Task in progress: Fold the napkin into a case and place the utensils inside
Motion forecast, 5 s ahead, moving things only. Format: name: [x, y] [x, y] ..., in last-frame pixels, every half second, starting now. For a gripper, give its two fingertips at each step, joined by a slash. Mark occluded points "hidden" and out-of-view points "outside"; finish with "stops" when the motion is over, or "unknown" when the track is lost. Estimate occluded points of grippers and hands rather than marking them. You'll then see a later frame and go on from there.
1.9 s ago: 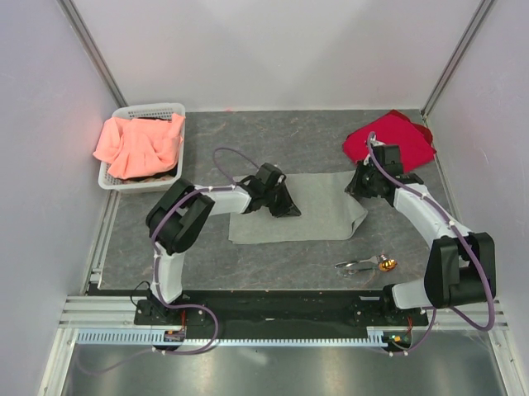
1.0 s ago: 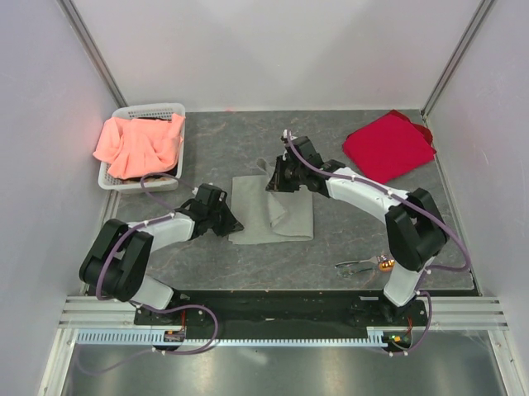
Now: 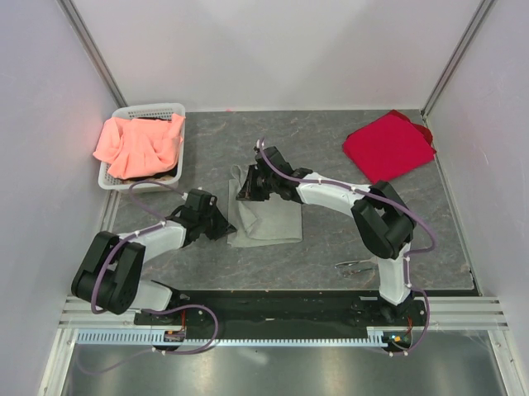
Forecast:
grey cloth napkin: [264, 210] [264, 210] [264, 210] [263, 209] [269, 209] [265, 225] stops
robot's left gripper: [234, 229]/[234, 229] [234, 230]/[234, 230] [232, 231]/[232, 231] [226, 215]/[227, 215] [244, 225]/[244, 225] [288, 249]/[290, 249] [244, 238]/[252, 234] [222, 258]/[232, 252] [223, 266]/[231, 261] [226, 262]/[234, 256] [225, 264]/[234, 257]
robot's right gripper: [239, 198]/[239, 198] [237, 203]/[237, 203] [233, 204]/[235, 204] [257, 202]/[269, 203] [292, 227]/[297, 227] [288, 188]/[297, 187] [306, 224]/[323, 226] [304, 253]/[313, 256] [302, 256]/[309, 259] [302, 256]/[307, 259] [303, 258]/[304, 259]

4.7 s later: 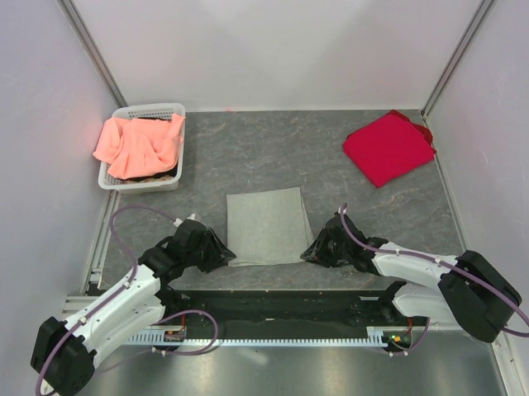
grey cloth napkin: [268, 228] [268, 228] [269, 228] [268, 229] [268, 230] [267, 231] [266, 231] [265, 231] [267, 230] [271, 224] [272, 202]
robot's left gripper: [226, 261]/[234, 255] [224, 266]/[234, 259] [225, 262]/[235, 255] [225, 263]/[236, 256] [231, 258]/[231, 258] [230, 263]/[230, 263] [230, 264]/[230, 264] [231, 265]/[231, 265] [233, 259]/[233, 259] [238, 205]/[238, 205] [228, 144]/[228, 144]
robot's right gripper: [302, 257]/[306, 259] [303, 258]/[303, 258] [307, 253]/[307, 253] [306, 261]/[306, 261] [301, 260]/[307, 262] [298, 261]/[305, 265] [298, 262]/[306, 263] [300, 262]/[301, 262] [300, 248]/[300, 248] [307, 181]/[307, 181] [291, 130]/[291, 130]

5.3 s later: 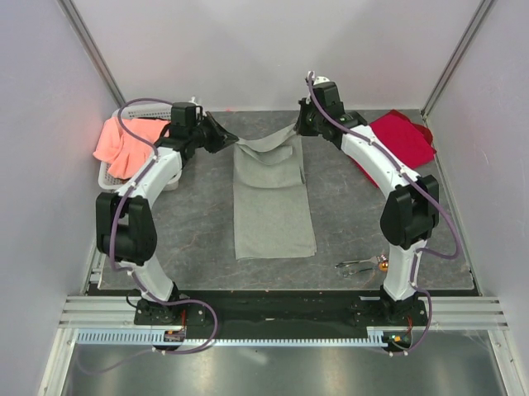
grey cloth napkin: [273, 198] [273, 196] [273, 203] [273, 201] [273, 205] [273, 206] [272, 206] [270, 205] [270, 206] [271, 210] [272, 216]
robot's left gripper: [236, 139]/[236, 139] [234, 134]/[234, 134] [237, 144]/[237, 144] [236, 137]/[236, 137] [236, 141]/[236, 141] [237, 144]/[237, 144] [236, 145]/[236, 145] [236, 149]/[236, 149] [234, 146]/[234, 146] [234, 159]/[234, 159] [244, 222]/[244, 222]
robot's right gripper: [297, 128]/[297, 128] [293, 129]/[293, 129] [290, 158]/[290, 158] [287, 145]/[287, 145] [273, 186]/[273, 186] [267, 182]/[273, 185] [269, 183]/[276, 187] [267, 184]/[270, 186] [268, 169]/[268, 169] [286, 169]/[286, 169] [301, 208]/[301, 208]

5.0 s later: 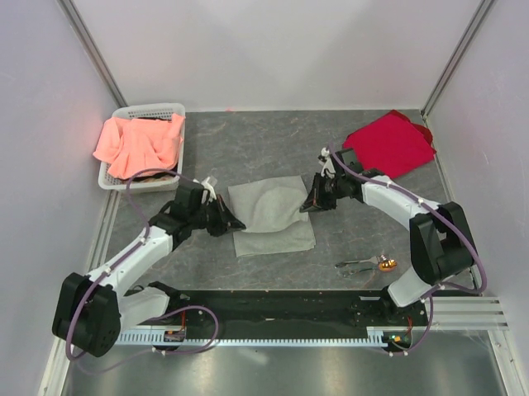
robot's left gripper: [244, 226]/[244, 226] [241, 244]/[241, 244] [238, 245]/[238, 245] [227, 245]/[240, 238] [231, 214]/[241, 208] [232, 213]/[239, 209] [244, 207]/[245, 207] [244, 240]/[244, 240] [243, 247]/[243, 247] [243, 247]/[243, 247] [247, 239]/[247, 239]
robot's right gripper: [302, 210]/[302, 210] [309, 229]/[309, 229] [308, 234]/[312, 235] [309, 233]/[323, 234] [298, 189]/[309, 189] [300, 184]/[305, 184] [295, 182]/[312, 182] [242, 204]/[243, 204] [235, 209]/[235, 209] [235, 188]/[236, 189] [255, 167]/[260, 169]

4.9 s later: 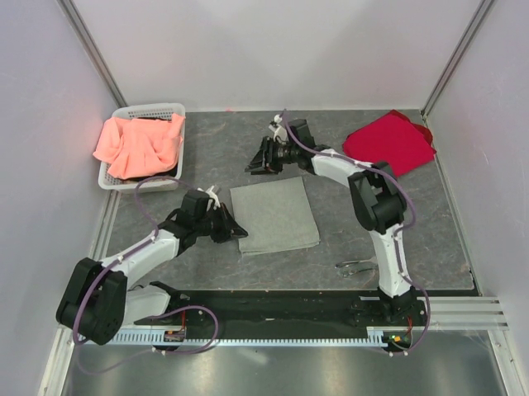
grey cloth napkin: [275, 216] [275, 217] [277, 216] [277, 216] [277, 216] [277, 216] [277, 216] [278, 218] [280, 223] stops
robot's left gripper: [247, 234]/[247, 234] [246, 255]/[246, 255] [247, 246]/[249, 245] [253, 236]/[253, 236] [253, 237]/[253, 237] [253, 238]/[253, 238] [252, 243]/[252, 243] [260, 253]/[260, 253] [260, 252]/[260, 252] [253, 260]/[253, 260] [251, 260]/[251, 260]
robot's right gripper: [247, 171]/[252, 173] [278, 181]/[283, 184] [304, 192]/[321, 195] [319, 237]/[326, 238] [314, 238]/[319, 238] [315, 241]/[320, 242] [318, 242]/[318, 242] [321, 236]/[321, 236] [320, 235]/[320, 235] [267, 214]/[267, 214] [247, 205]/[247, 205]

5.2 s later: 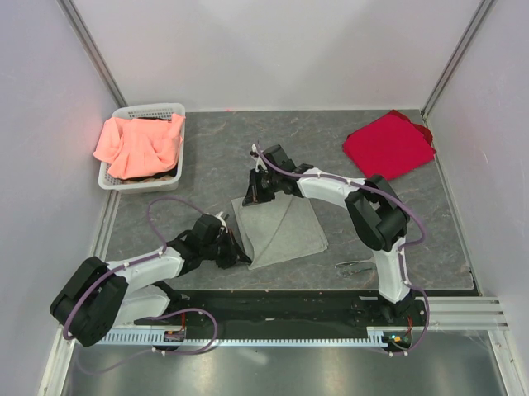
robot's left gripper: [250, 261]/[250, 261] [250, 263]/[250, 263] [250, 263]/[250, 263] [249, 261]/[249, 261] [249, 262]/[249, 262] [248, 265]/[248, 265] [241, 261]/[246, 259] [249, 251]/[249, 251] [250, 261]/[250, 261] [251, 262]/[252, 261] [244, 237]/[245, 236]
robot's right gripper: [245, 204]/[245, 204] [240, 202]/[240, 202] [240, 202]/[240, 202] [240, 202]/[240, 202] [240, 202]/[240, 202] [238, 201]/[240, 201] [247, 189]/[257, 190] [282, 188]/[282, 188] [291, 191]/[291, 191] [291, 189]/[294, 189] [272, 212]/[282, 210]

